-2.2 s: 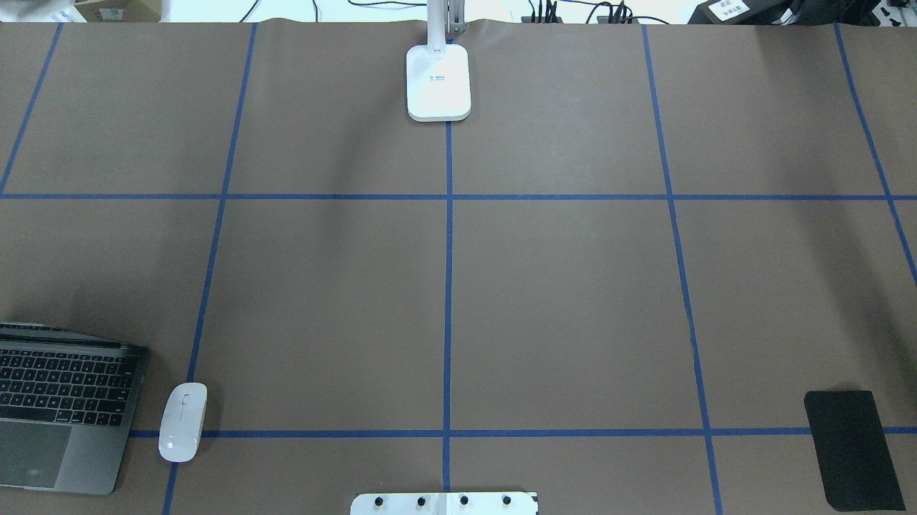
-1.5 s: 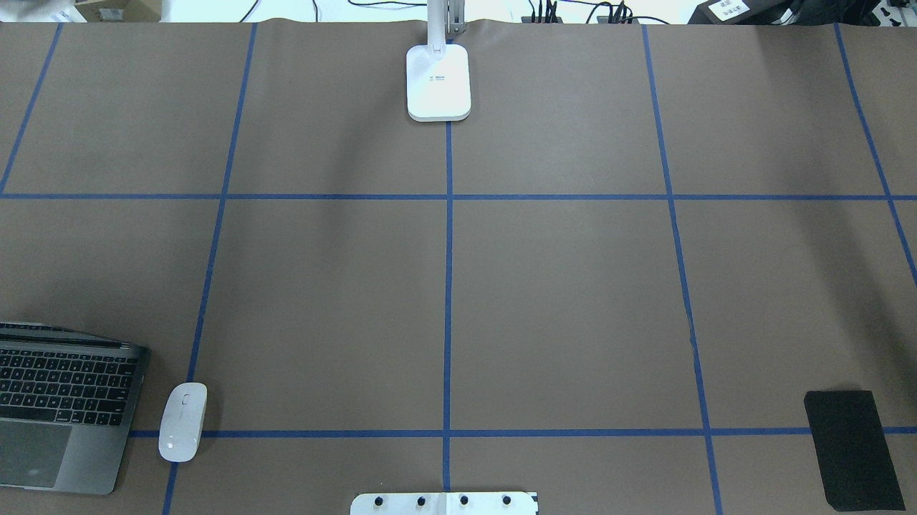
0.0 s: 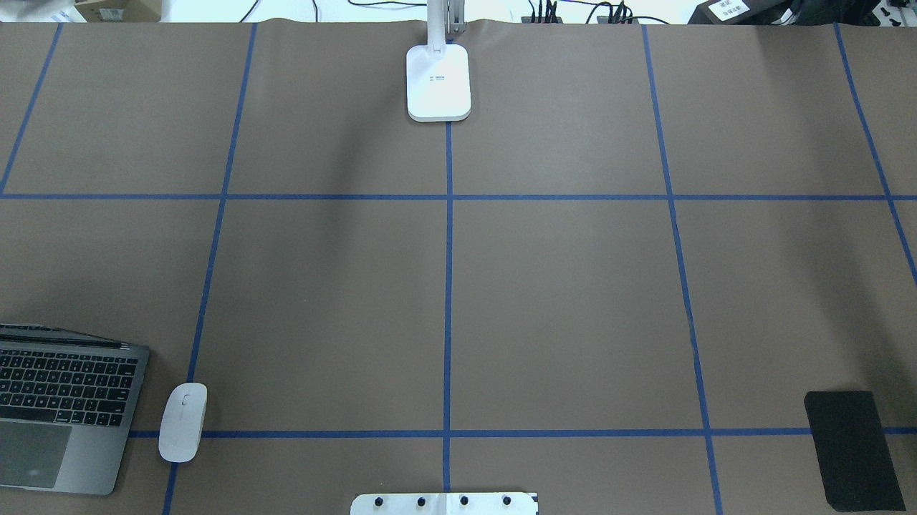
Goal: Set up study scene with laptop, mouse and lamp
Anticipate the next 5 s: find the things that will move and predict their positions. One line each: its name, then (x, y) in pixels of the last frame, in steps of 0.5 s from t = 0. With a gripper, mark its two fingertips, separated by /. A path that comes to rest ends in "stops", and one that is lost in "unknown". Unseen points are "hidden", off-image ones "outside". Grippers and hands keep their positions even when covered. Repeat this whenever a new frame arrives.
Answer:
open gray laptop: (49, 406) (49, 406) (49, 406) (49, 406) (49, 406) (53, 406) (59, 406) (105, 351) (154, 290) (206, 232) (274, 193)
robot's left gripper: outside outside outside outside outside outside (3, 318)/(4, 314) (41, 294)/(43, 290) (89, 203)/(91, 200) (151, 130)/(153, 127) (249, 107)/(250, 104)

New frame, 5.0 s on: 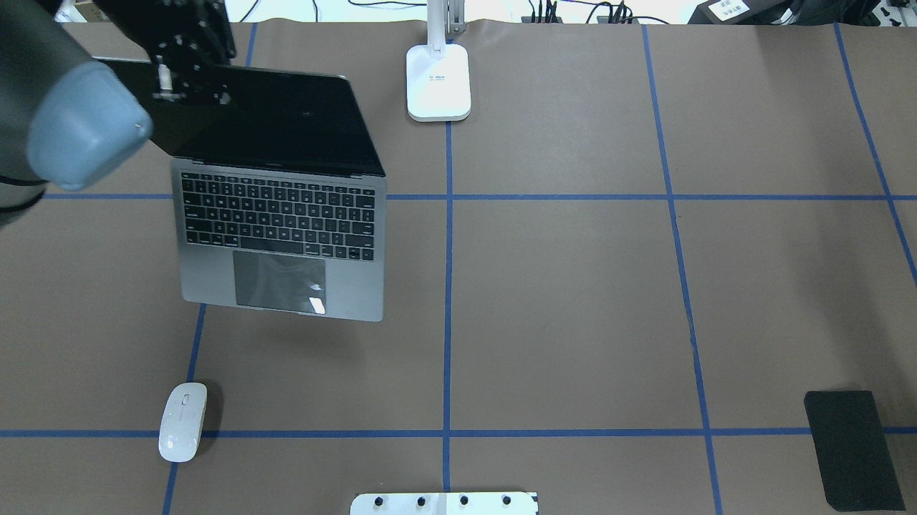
open gray laptop: (272, 193) (350, 175) (380, 178) (387, 187) (388, 192) (388, 181) (385, 164) stops
robot's left gripper: (246, 107)/(247, 103) (333, 100)/(334, 97) (376, 101)/(376, 97) (388, 117)/(389, 113) (394, 124)/(394, 121) (394, 117)/(395, 114) (391, 105)/(391, 102) (367, 113)/(373, 68) (289, 156)/(316, 96) (200, 191)/(255, 143) (126, 212)/(195, 183)

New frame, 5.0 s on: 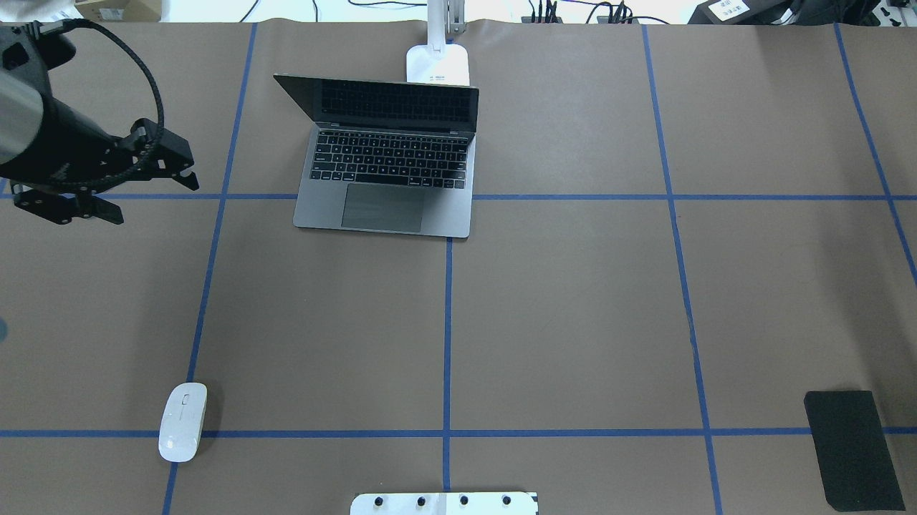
robot's left gripper: (128, 212)/(196, 182) (97, 207)/(168, 187) (85, 212)/(156, 198) (77, 217)/(149, 206) (69, 223)/(141, 212) stops
robot's right gripper: outside outside outside (907, 411)/outside (883, 432)/outside (865, 431)/(916, 434) (851, 426)/(903, 430) (849, 434)/(902, 438) (847, 444)/(901, 447) (849, 449)/(897, 451) (866, 454)/(872, 454)

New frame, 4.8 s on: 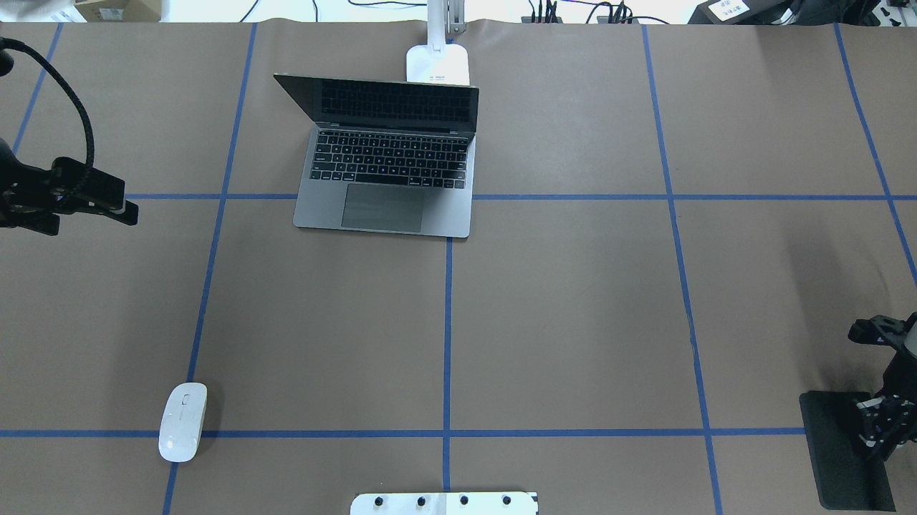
black mouse pad: (847, 451) (829, 439) (788, 379) (764, 286) (744, 202) (677, 201) (611, 200) (560, 201) (542, 222) (539, 230) (539, 230)
robot's left gripper: (66, 224)/(138, 215) (64, 223)/(137, 215) (47, 220)/(120, 218) (9, 190)/(80, 193) outside outside outside outside outside outside outside
robot's right gripper: (860, 453)/(880, 454) (857, 447)/(858, 447) (810, 391)/(811, 391) (783, 292)/(784, 292) (759, 205)/(760, 205) (694, 187)/(695, 187) (617, 204)/(618, 204) (566, 211)/(567, 211) (554, 195)/(577, 195) (577, 187)/(636, 188) (661, 207)/(720, 204)

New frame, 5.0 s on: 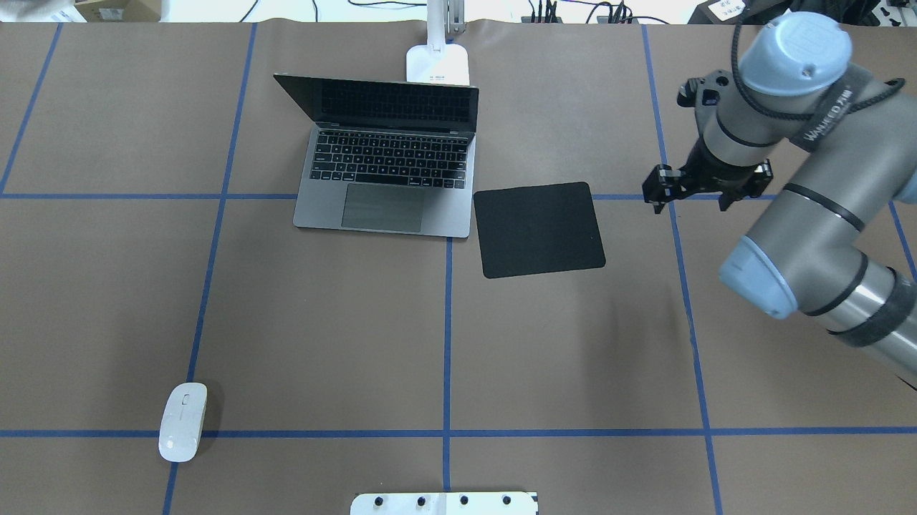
white computer mouse: (182, 422) (182, 422) (182, 422) (182, 422) (182, 422) (182, 422) (182, 422) (182, 422) (186, 412) (201, 369) (281, 307)
robot's left gripper: outside outside (30, 269)/(94, 257) (116, 363)/(179, 355) (140, 409)/(202, 407) (148, 426)/(209, 426) (156, 422)/(215, 424) (168, 423)/(213, 424) (171, 420)/(210, 421) (184, 377)/(222, 379) (267, 312)/(305, 314)
robot's right gripper: (659, 206)/(718, 204) (753, 219)/(816, 212) (832, 238)/(895, 226) (864, 248)/outside (868, 249)/outside (868, 249)/outside (868, 248)/outside (868, 245)/outside (868, 243)/outside (874, 234)/outside (869, 232)/outside

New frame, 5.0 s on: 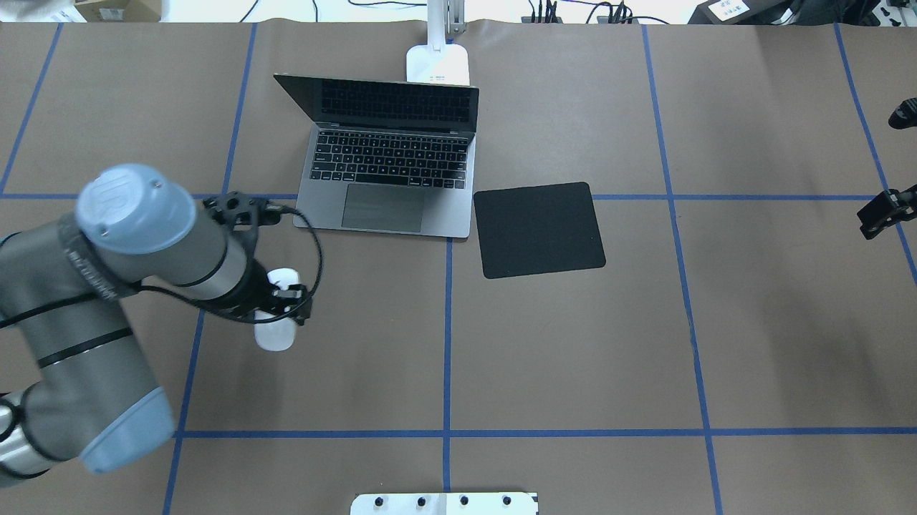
white computer mouse: (278, 309) (376, 250) (448, 206) (494, 196) (506, 232) (511, 254) (508, 248) stops
robot's left gripper: (264, 314)/(303, 316) (358, 260)/(397, 258) (439, 211)/(477, 205) (485, 202)/(521, 195) (497, 235)/(531, 230) (500, 255)/(534, 250) (492, 248)/(539, 242) (424, 225)/(482, 220) (270, 223)/(334, 222) (98, 184)/(165, 190) outside/(10, 159)
robot's right gripper: (869, 232)/outside (861, 238)/outside (855, 242)/(915, 232) (851, 242)/(910, 234) (850, 242)/(909, 233) (850, 242)/(909, 233) (849, 241)/(908, 232) (851, 231)/(911, 223) (866, 214)/outside (886, 206)/outside outside

